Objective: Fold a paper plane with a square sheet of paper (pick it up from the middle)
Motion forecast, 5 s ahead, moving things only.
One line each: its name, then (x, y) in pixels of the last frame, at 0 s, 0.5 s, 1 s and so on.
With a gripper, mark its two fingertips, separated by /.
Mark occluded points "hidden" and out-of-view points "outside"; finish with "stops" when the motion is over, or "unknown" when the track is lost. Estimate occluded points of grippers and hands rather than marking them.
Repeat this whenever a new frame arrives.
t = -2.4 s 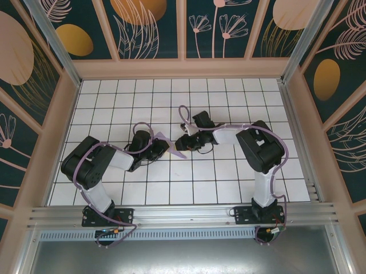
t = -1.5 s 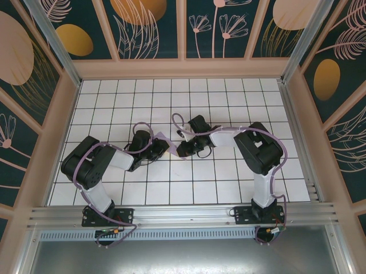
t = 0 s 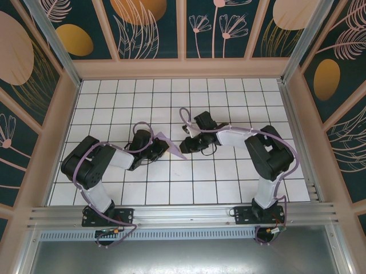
robot's right gripper: (180, 151)/(182, 151) (172, 150)/(172, 150) (173, 152)/(174, 152) (178, 154)/(178, 154) (181, 157)/(181, 157) (183, 159)/(183, 159) (180, 154)/(180, 154) (173, 154)/(173, 154) (177, 155)/(177, 154) (188, 161)/(188, 161) (176, 150)/(177, 150)

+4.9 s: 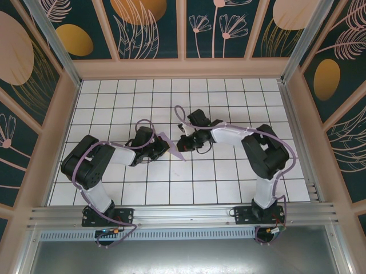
robot's left gripper: (168, 148)/(169, 148) (169, 147)/(170, 146) (168, 143)/(170, 142) (167, 142)/(168, 141) (158, 139)/(158, 138) (148, 136)/(149, 135) (150, 132)/(150, 132) (156, 137)/(157, 136) (148, 133)/(149, 132) (145, 133)/(153, 128) (159, 147)/(170, 140)
robot's right gripper: (178, 150)/(179, 150) (177, 152)/(178, 152) (177, 152)/(178, 152) (178, 153)/(178, 153) (178, 153)/(178, 153) (178, 153)/(178, 153) (177, 153)/(178, 152) (177, 153)/(178, 153) (177, 152)/(177, 152) (174, 145)/(181, 144) (194, 135)/(207, 137)

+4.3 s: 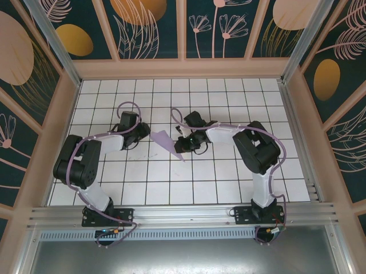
purple paper plane: (166, 142) (167, 142) (168, 142) (170, 141) (178, 133) (185, 125) (184, 138) (181, 145) stops
robot's left gripper: (142, 132)/(147, 129) (153, 144)/(164, 138) (166, 143)/(178, 135) (163, 148)/(171, 142) (163, 146)/(164, 145) (177, 127)/(177, 127) (178, 140)/(179, 140) (173, 148)/(174, 147) stops
robot's right gripper: (176, 151)/(178, 151) (186, 133)/(198, 134) (199, 136)/(212, 138) (200, 136)/(213, 138) (200, 136)/(213, 138) (208, 126)/(220, 130) (202, 132)/(212, 134) (186, 148)/(191, 147) (182, 149)/(185, 148) (182, 149)/(187, 149) (180, 153)/(186, 152)

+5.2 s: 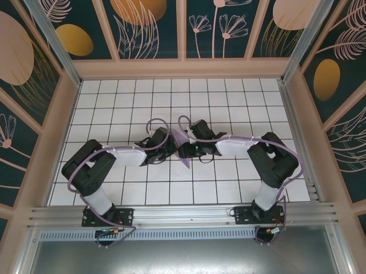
purple paper plane: (181, 146) (181, 146) (182, 145) (182, 144) (196, 131) (199, 131) (198, 130) (195, 120) (194, 117) (194, 114) (194, 113)
robot's left gripper: (173, 148)/(174, 147) (173, 148)/(174, 148) (174, 148)/(174, 148) (172, 148)/(176, 146) (159, 144)/(172, 136) (156, 146)/(172, 137) (155, 147)/(171, 138) (154, 147)/(170, 138) (152, 146)/(168, 137) (133, 131)/(150, 121) (104, 126)/(124, 117)
robot's right gripper: (180, 154)/(186, 153) (178, 155)/(187, 153) (180, 157)/(186, 155) (186, 153)/(186, 153) (201, 138)/(202, 138) (201, 140)/(204, 140) (201, 140)/(203, 140) (196, 125)/(196, 125) (196, 125)/(198, 126) (194, 108)/(201, 109) (228, 95)/(247, 102)

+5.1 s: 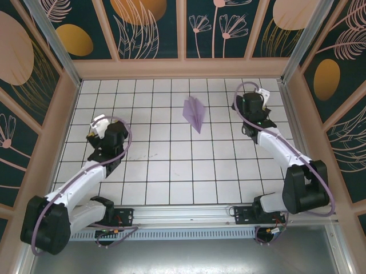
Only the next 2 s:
robot's left gripper: (94, 132)/(114, 122) (83, 146)/(103, 136) (91, 133)/(112, 127) (95, 129)/(115, 125) (98, 124)/(118, 121)
robot's right gripper: (241, 99)/(260, 108) (259, 129)/(277, 139) (252, 121)/(271, 127) (248, 123)/(268, 126) (248, 122)/(267, 125)

